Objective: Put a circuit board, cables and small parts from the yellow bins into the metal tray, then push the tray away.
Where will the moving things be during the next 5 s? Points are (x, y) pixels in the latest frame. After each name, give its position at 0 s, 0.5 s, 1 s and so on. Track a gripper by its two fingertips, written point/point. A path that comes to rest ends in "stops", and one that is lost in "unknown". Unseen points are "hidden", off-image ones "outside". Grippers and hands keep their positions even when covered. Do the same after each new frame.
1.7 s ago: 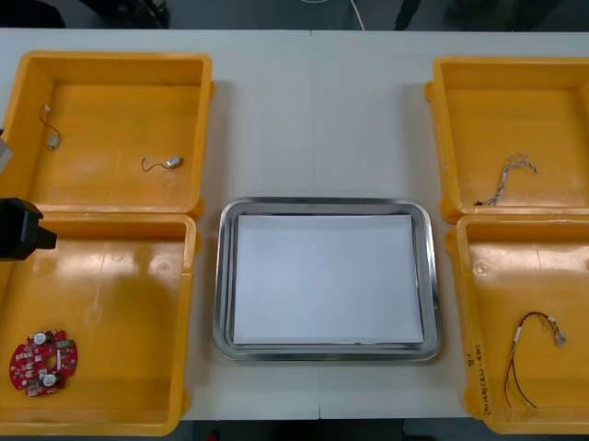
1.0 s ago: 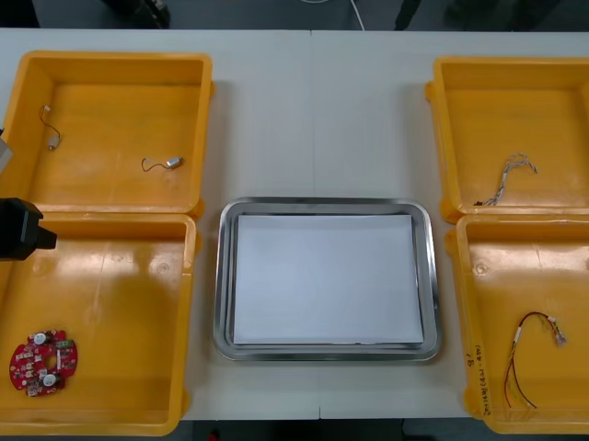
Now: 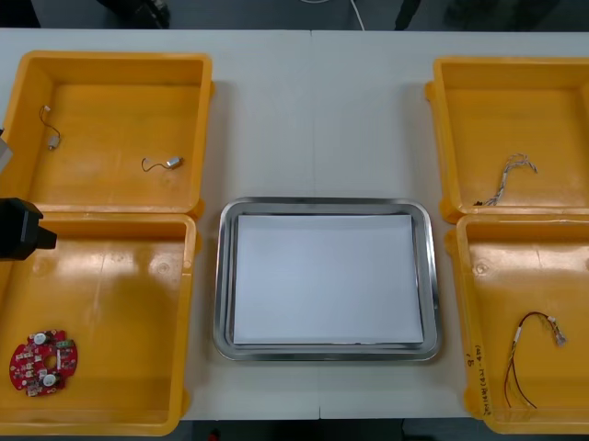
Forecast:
robot's left gripper: (57, 242)/(22, 243) (57, 242)/(22, 243) (57, 242)/(22, 243) (57, 242)/(22, 243) (57, 242)/(22, 243) (57, 243)/(22, 243) (62, 253)/(28, 252) (41, 280)/(9, 270) (15, 310)/outside (36, 310)/(14, 286) (37, 320)/(19, 294)
robot's right gripper: outside outside outside outside outside outside outside outside (568, 266)/outside (534, 283)/(563, 292) (521, 305)/(550, 315)

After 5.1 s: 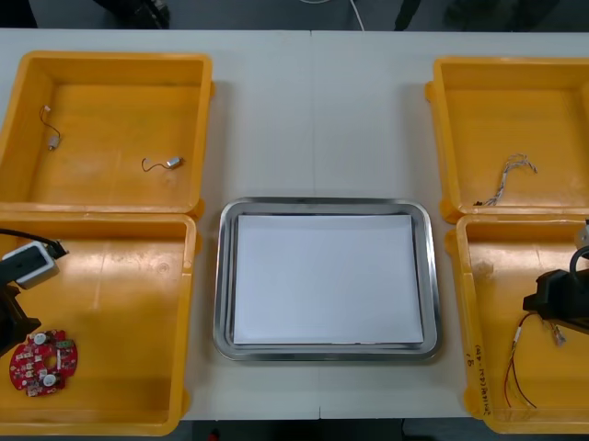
round red circuit board: (43, 363) (43, 363) (43, 363) (43, 363) (43, 363) (43, 363) (45, 361) (46, 360) (50, 352) stops
red, black and yellow cable: (530, 355) (530, 355) (530, 355) (530, 355) (530, 355) (529, 354) (533, 343) (542, 330) (571, 322) hidden (587, 277)
robot's left gripper: (39, 324)/(22, 296) (52, 342)/(40, 311) (66, 359)/(58, 328) (73, 353)/(66, 322) (67, 356)/(62, 325) (65, 356)/(60, 325) (63, 347)/(61, 334) (63, 339)/(63, 339) (63, 332)/(63, 331) (51, 315)/(51, 314) (47, 303)/(47, 303)
robot's right gripper: (518, 306)/(547, 316) (508, 308)/(536, 319) (501, 318)/(528, 328) (499, 326)/(526, 336) (492, 330)/(519, 340) (503, 336)/(505, 337) (505, 334)/(506, 335) (525, 317)/(526, 318) (557, 310)/(558, 310) outside outside

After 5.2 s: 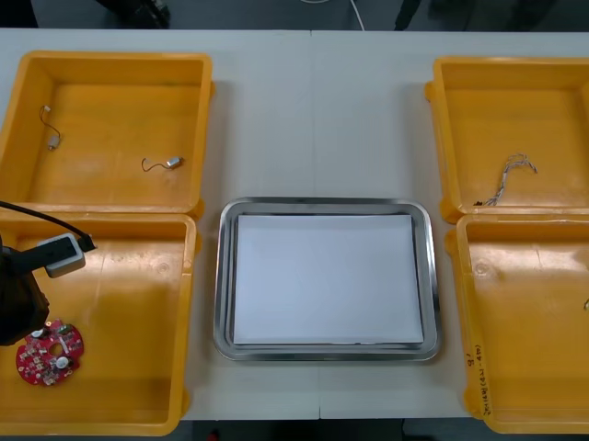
round red circuit board: (50, 352) (50, 352) (50, 352) (50, 352) (49, 354) (49, 356) (48, 359) (45, 359) (40, 356) (32, 335) (68, 303)
red, black and yellow cable: (587, 277) (586, 254) (560, 247) (532, 241) (516, 239) (509, 240) (501, 240) stops
robot's left gripper: (47, 304)/(46, 304) (54, 320)/(43, 291) (52, 321)/(41, 292) (57, 332)/(47, 303) (68, 342)/(58, 313) (73, 347)/(63, 320) (75, 351)/(65, 326) (74, 341)/(72, 337) (67, 341)/(65, 337) (56, 314)/(54, 309) (92, 282)/(91, 277)
robot's right gripper: outside (581, 241)/(582, 241) (540, 236)/(541, 236) (509, 233)/(509, 232) (492, 230)/(492, 230) (481, 235)/(482, 234) stops

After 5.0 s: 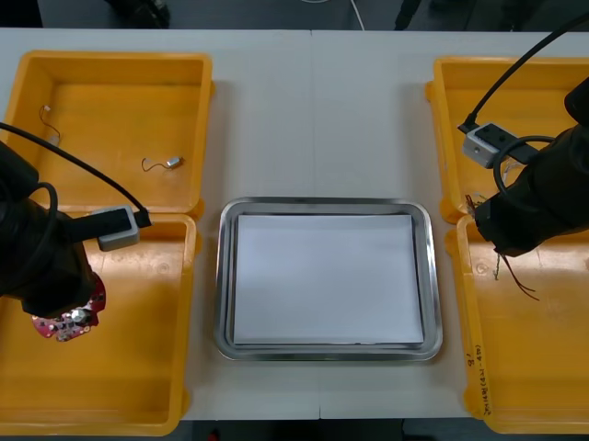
round red circuit board: (68, 303) (159, 285) (198, 286) (236, 287) (262, 291) (268, 300) (271, 308) stops
red, black and yellow cable: (498, 241) (498, 241) (499, 241) (499, 242) (500, 243) (502, 244) (502, 244) (502, 244) (503, 244) (503, 242) (476, 249)
robot's left gripper: (92, 282)/(91, 277) (178, 264)/(177, 259) (224, 257)/(222, 252) (270, 258)/(268, 253) (280, 279)/(278, 274) (284, 282)/(281, 277) (287, 295)/(285, 291) (288, 299)/(284, 289) (293, 308)/(280, 280) (295, 298)/(280, 271) (277, 260)/(258, 236)

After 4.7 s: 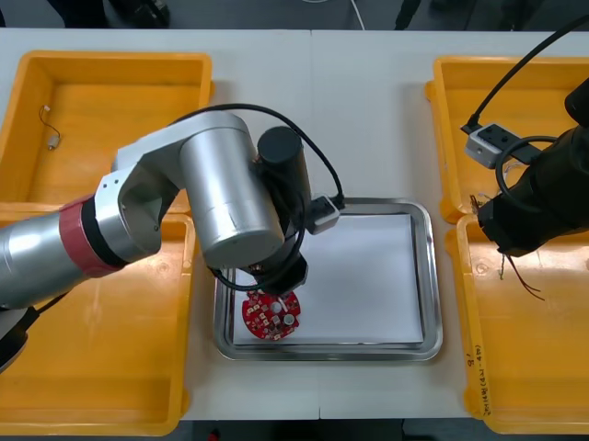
red, black and yellow cable: (503, 242) (458, 254) (412, 266) (400, 278) (396, 292) (389, 305) (380, 304) (376, 303) stops
robot's left gripper: (288, 284)/(272, 258) (263, 242)/(242, 219) (236, 185)/(210, 166) (183, 148)/(153, 137) (131, 127)/(99, 121) (109, 134)/(76, 131) (87, 139)/(53, 138) (87, 127)/(55, 128) (77, 129)/(46, 126) (71, 122)/(41, 120) (67, 111)/(37, 110)
robot's right gripper: (484, 236)/(485, 236) (449, 243)/(450, 243) (387, 261)/(387, 260) (378, 274)/(379, 274) (376, 289)/(376, 288) (368, 305)/(368, 304) (358, 310)/(358, 310) (359, 313)/(360, 307) (355, 321)/(362, 292) (367, 305)/(374, 275) (367, 258)/(382, 229)

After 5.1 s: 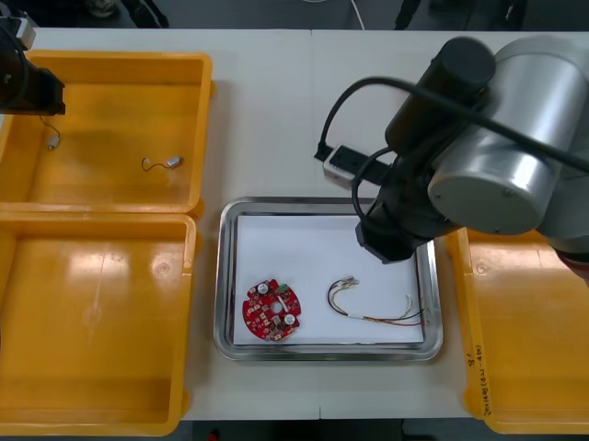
small silver motor with wire: (52, 131) (52, 131) (53, 130) (60, 130) (80, 128) (96, 127) (103, 129) stops
robot's left gripper: (67, 109)/(37, 108) (71, 114)/(42, 113) (76, 120)/(61, 119) (70, 121)/(69, 121) (76, 121)/(75, 121) (99, 116)/(99, 116) (101, 121)/(101, 121) (114, 123)/(87, 120) (116, 122)/(88, 117) (115, 128)/(87, 123) (113, 138)/(86, 134)
robot's right gripper: (366, 245)/(384, 217) (422, 176)/(446, 155) (495, 133)/(528, 121) (542, 122)/(579, 117) (547, 137)/(583, 138) (551, 134)/(587, 139) (526, 134)/(558, 145) (505, 144)/(535, 156) (503, 148)/(533, 157) (499, 162)/(526, 171) (485, 174)/(511, 183)

